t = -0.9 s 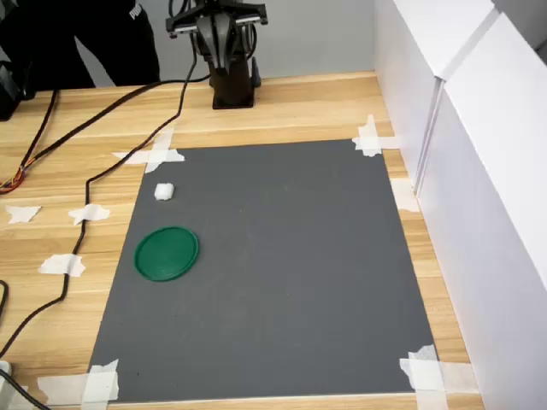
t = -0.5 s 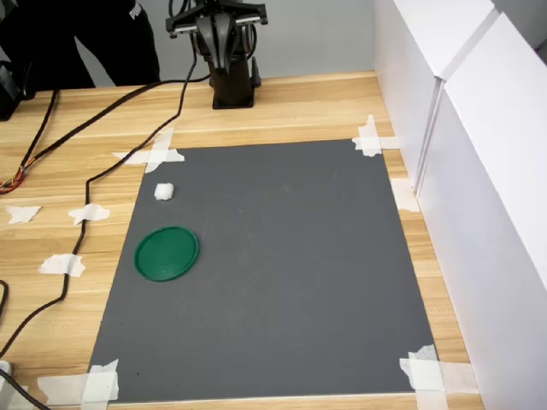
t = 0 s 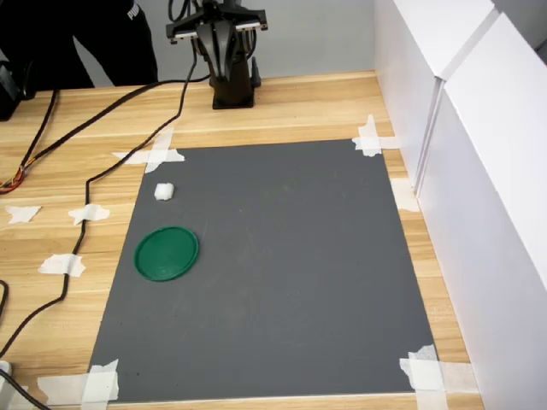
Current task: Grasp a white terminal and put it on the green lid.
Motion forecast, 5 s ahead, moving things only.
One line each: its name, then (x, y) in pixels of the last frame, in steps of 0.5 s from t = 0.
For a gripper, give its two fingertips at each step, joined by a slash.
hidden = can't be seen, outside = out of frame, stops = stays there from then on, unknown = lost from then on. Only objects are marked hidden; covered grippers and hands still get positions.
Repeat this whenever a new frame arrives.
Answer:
white terminal: (164, 191) (164, 191) (164, 191) (164, 191) (164, 191) (164, 191) (164, 191) (164, 191) (164, 191) (164, 191) (156, 204)
gripper: (222, 82)/(222, 82) (219, 90)/(219, 90) (227, 102)/(226, 102) (236, 105)/(198, 118) (225, 111)/(177, 127) (187, 127)/(137, 142) (177, 158)/(130, 176) (180, 164)/(137, 183) (183, 176)/(141, 195) (179, 183)/(148, 197) (173, 172)/(152, 183)

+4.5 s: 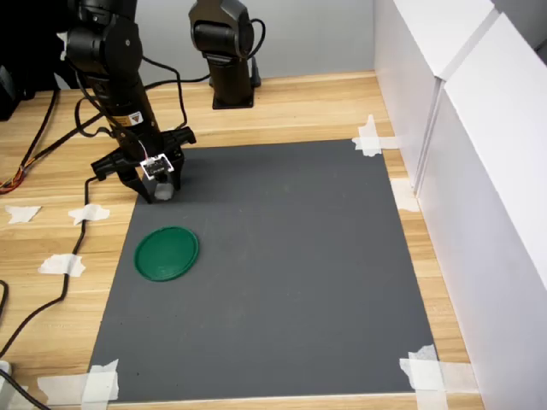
white terminal: (164, 191) (156, 204) (148, 216) (146, 235) (154, 244) (162, 249) stops
gripper: (179, 183)/(148, 197) (173, 172)/(152, 183) (136, 176)/(104, 186) (160, 226)/(132, 239) (166, 233)/(140, 247) (175, 226)/(135, 247) (170, 158)/(156, 160) (185, 112)/(185, 112) (197, 113)/(197, 113) (203, 95)/(203, 95) (221, 96)/(221, 96)

